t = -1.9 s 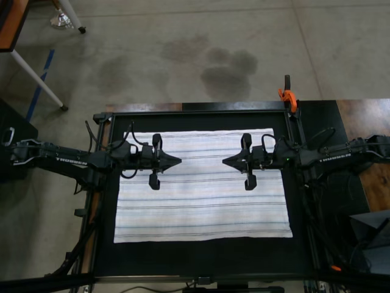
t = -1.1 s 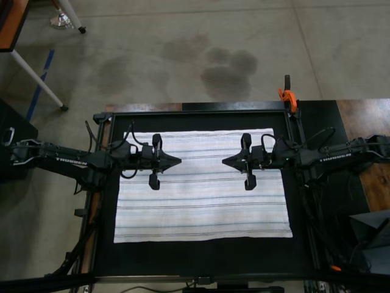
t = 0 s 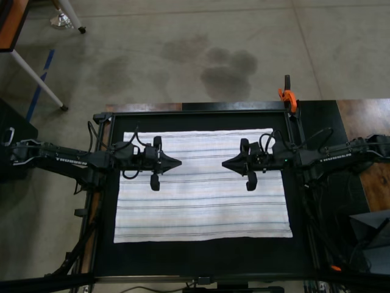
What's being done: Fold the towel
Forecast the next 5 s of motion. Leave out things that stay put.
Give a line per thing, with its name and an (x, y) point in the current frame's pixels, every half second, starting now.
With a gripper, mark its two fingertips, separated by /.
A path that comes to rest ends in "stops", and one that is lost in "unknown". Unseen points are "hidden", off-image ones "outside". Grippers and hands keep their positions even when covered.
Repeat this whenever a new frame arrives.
left gripper: (182, 162)/(182, 164) (182, 162)/(182, 164) (182, 160)/(182, 162) (180, 158)/(180, 160) (178, 159)/(178, 160) (176, 159)/(176, 160) (173, 158)/(173, 160) (171, 158)/(171, 160) (158, 160)/(158, 163) (143, 161)/(142, 168) (130, 163)/(130, 171)
right gripper: (222, 163)/(222, 165) (222, 172)/(223, 174) (228, 186)/(229, 187) (239, 200)/(240, 202) (259, 195)/(261, 197) (262, 186)/(264, 188) (254, 174)/(256, 176) (247, 162)/(248, 165) (254, 159)/(255, 164) (265, 159)/(267, 166) (274, 159)/(276, 168)

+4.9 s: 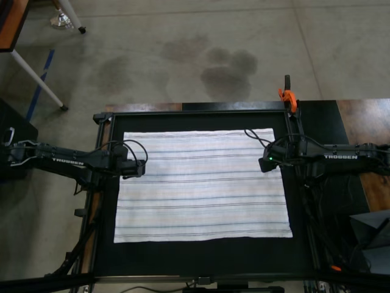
left gripper: (130, 163)/(130, 171) (129, 162)/(129, 172) (129, 162)/(129, 172) (129, 163)/(128, 173) (128, 163)/(127, 173) (127, 164)/(126, 173) (125, 160)/(125, 169) (124, 156)/(125, 165) (123, 154)/(125, 163) (124, 156)/(126, 162) (126, 157)/(127, 162)
right gripper: (274, 159)/(276, 167) (275, 161)/(277, 169) (275, 164)/(275, 167) (272, 162)/(272, 165) (268, 160)/(269, 163) (265, 159)/(266, 161) stops

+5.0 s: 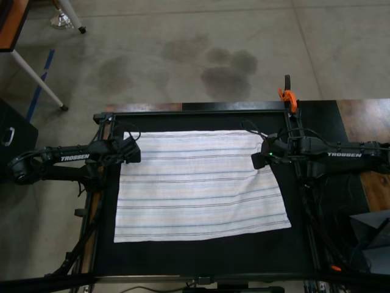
white striped towel: (199, 184) (199, 184) (200, 184) (200, 185) (201, 187) (201, 189) (203, 190) (205, 189) stops
left gripper: (126, 157)/(127, 162) (129, 159)/(129, 162) (133, 156)/(133, 157) (147, 152)/(147, 154) (170, 149)/(170, 151) (192, 148)/(192, 150) (211, 149)/(211, 151) (214, 148)/(214, 149) stops
right gripper: (264, 159)/(265, 161) (264, 159)/(265, 161) (264, 159)/(264, 161) (256, 159)/(256, 161) (236, 161)/(236, 163) (219, 164)/(220, 166) (208, 163)/(209, 165) (207, 161)/(207, 163) (207, 157)/(207, 159) stops

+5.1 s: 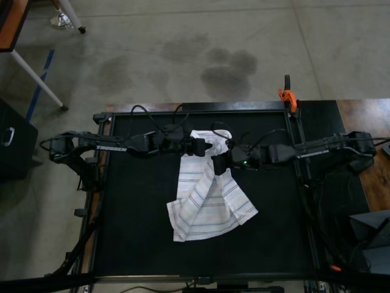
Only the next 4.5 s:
white striped towel: (208, 189) (215, 187) (221, 184) (223, 179) (217, 174) (204, 175) (200, 177) (203, 172) (207, 166) (207, 165)
left gripper: (213, 145)/(212, 146) (200, 140)/(199, 142) (184, 145)/(184, 147) (181, 147)/(181, 148) stops
right gripper: (211, 157)/(211, 159) (224, 156)/(225, 158) (231, 144)/(231, 146) (228, 140)/(229, 142) (217, 137)/(218, 139) (203, 141)/(203, 143) (207, 145)/(208, 146) (218, 134)/(219, 136) (223, 122)/(226, 125) (223, 120)/(229, 125)

